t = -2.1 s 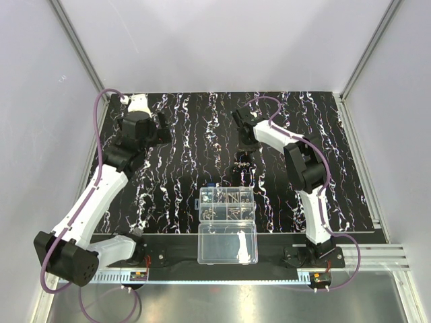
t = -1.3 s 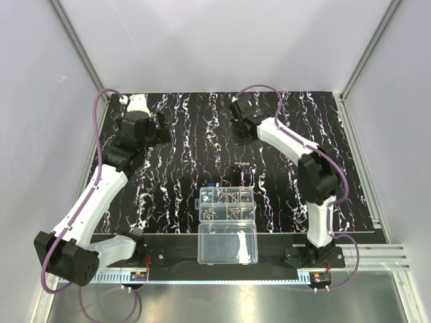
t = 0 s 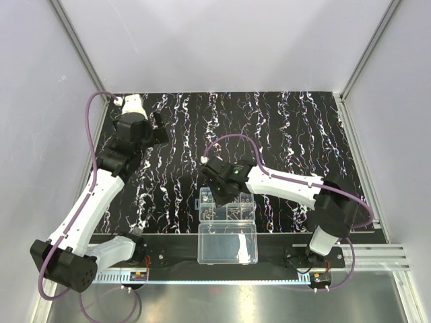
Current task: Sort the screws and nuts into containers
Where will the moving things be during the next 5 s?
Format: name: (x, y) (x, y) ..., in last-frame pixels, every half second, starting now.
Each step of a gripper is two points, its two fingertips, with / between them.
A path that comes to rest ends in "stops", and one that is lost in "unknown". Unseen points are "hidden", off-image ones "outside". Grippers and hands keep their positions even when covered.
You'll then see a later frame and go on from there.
robot's right gripper: (218, 205)/(218, 205) (218, 209)/(218, 209) (216, 210)/(222, 208) (225, 169)/(235, 167) (231, 162)/(241, 159) (231, 162)/(239, 156) (232, 168)/(237, 161) (232, 166)/(236, 161) (234, 166)/(237, 163) (235, 166)/(238, 163) (238, 165)/(240, 163)

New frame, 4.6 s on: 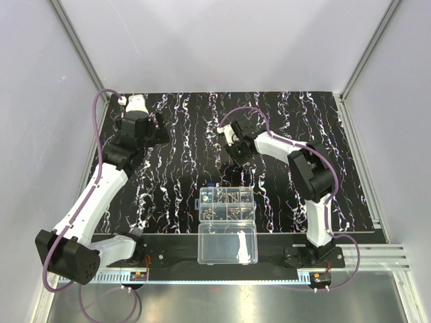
small metal nut: (238, 165) (238, 165) hidden hidden hidden hidden (222, 217) stops
robot's right gripper: (237, 165)/(239, 163) (239, 164)/(239, 164) (235, 161)/(235, 161) (218, 199)/(218, 199) (216, 208)/(216, 208) (214, 212)/(222, 203) (232, 150)/(245, 147) (237, 166)/(244, 165) (241, 165)/(247, 164) (241, 165)/(245, 165) (242, 164)/(242, 164)

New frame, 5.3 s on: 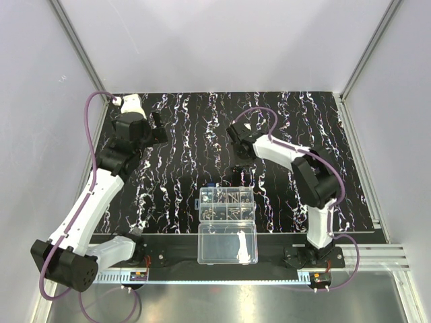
small metal nut: (243, 165) hidden hidden (222, 217) stops
robot's right gripper: (242, 165)/(242, 165) (220, 187)/(220, 187) (220, 208)/(220, 208) (215, 191)/(225, 187) (242, 156)/(250, 157) (239, 156)/(247, 159) (241, 161)/(247, 163) (241, 160)/(246, 162) (243, 161)/(247, 163) (246, 162)/(246, 162) (233, 163)/(233, 163)

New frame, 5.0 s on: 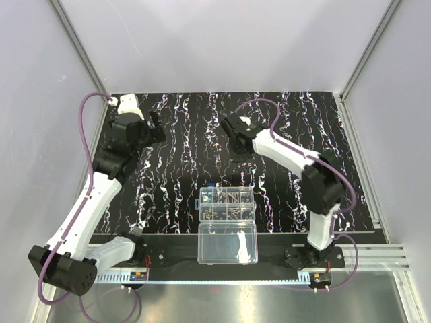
small metal nut: (238, 161) hidden hidden (224, 217) stops
robot's right gripper: (236, 162)/(236, 162) (227, 201)/(227, 201) (221, 209)/(221, 209) (211, 201)/(219, 195) (220, 162)/(231, 160) (216, 157)/(225, 156) (218, 159)/(225, 157) (220, 158)/(222, 157) (222, 159)/(222, 159) (218, 184)/(218, 184) (221, 205)/(221, 205)

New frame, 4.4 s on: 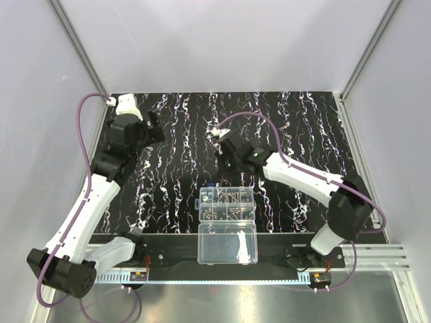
robot's right gripper: (220, 177)/(220, 177) (220, 204)/(220, 204) (217, 210)/(223, 207) (235, 161)/(246, 160) (249, 164)/(258, 163) (249, 163)/(255, 163) (250, 162)/(252, 162) (251, 162)/(252, 162) (216, 171)/(217, 171) (205, 205)/(206, 204) (204, 206)/(205, 205)

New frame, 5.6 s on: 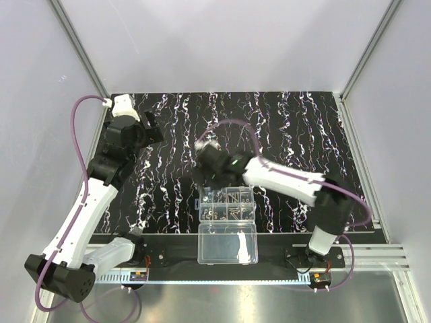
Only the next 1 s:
robot's left gripper: (132, 132)/(157, 126) (129, 130)/(155, 124) (135, 167)/(157, 159)
robot's right gripper: (203, 191)/(223, 182) (277, 116)/(302, 119) (280, 166)/(300, 172)

